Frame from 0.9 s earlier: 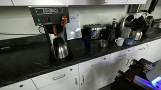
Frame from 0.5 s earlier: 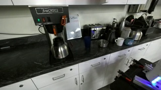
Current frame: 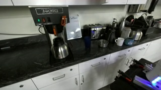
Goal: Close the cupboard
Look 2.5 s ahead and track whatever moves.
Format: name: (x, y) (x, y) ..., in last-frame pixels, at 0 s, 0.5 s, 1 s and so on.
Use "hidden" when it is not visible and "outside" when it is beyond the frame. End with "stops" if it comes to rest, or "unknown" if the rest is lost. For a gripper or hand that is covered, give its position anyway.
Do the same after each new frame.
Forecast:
white cupboard door: (104, 2) (103, 2) (99, 2) (96, 2) (94, 2) (92, 2)

